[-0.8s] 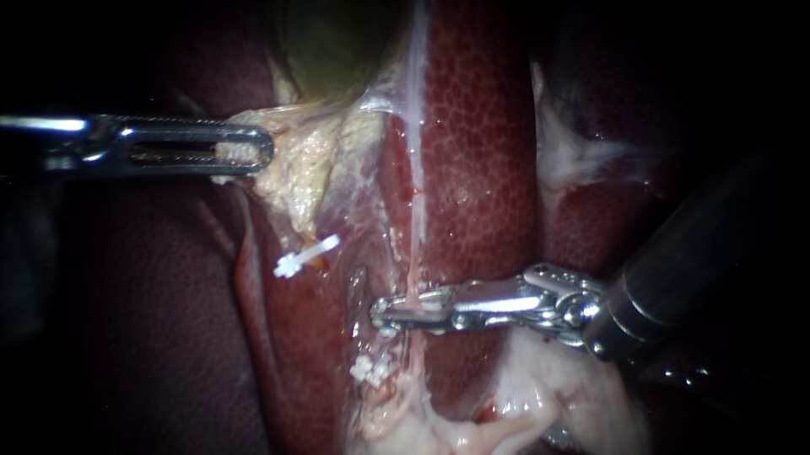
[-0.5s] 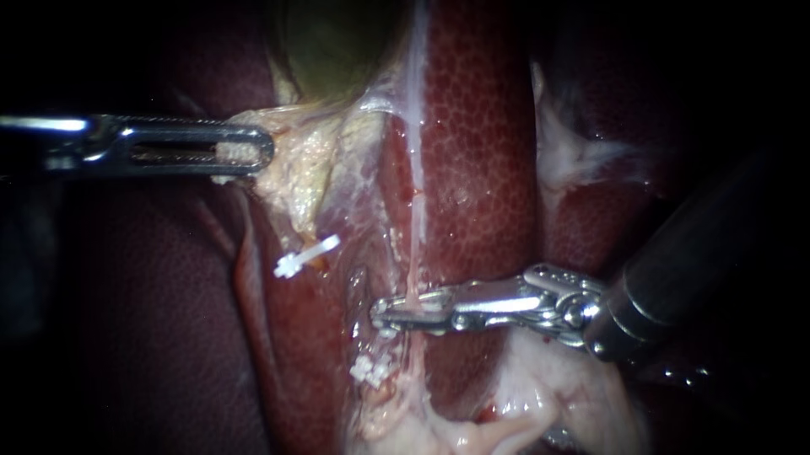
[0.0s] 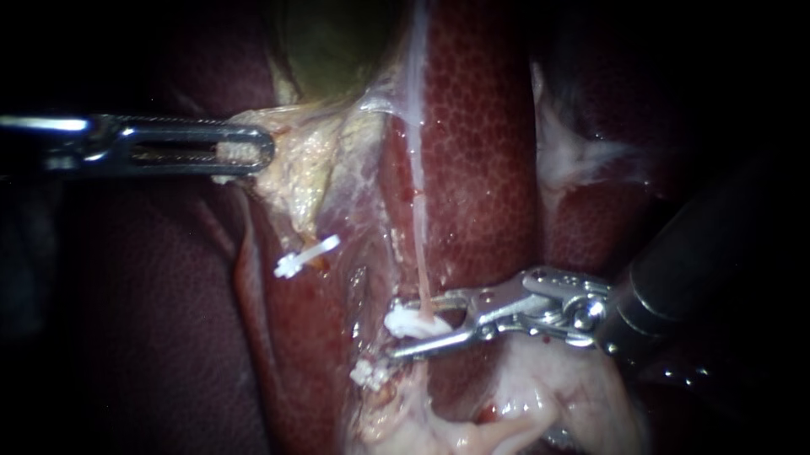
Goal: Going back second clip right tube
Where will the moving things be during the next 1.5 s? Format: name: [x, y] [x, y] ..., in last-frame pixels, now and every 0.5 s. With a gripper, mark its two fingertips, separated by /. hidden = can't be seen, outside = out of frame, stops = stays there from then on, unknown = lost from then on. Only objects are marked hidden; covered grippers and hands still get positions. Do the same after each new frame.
gallbladder with clipped duct: [323, 111] [323, 111] [323, 111] [334, 124]
left gripper: [273, 148]/[268, 153] [271, 149]/[267, 154] [270, 149]/[266, 154] [301, 174]/[296, 181]
right gripper: [391, 305]/[391, 354] [427, 271]/[425, 332] [478, 231]/[485, 302] [489, 224]/[497, 297]

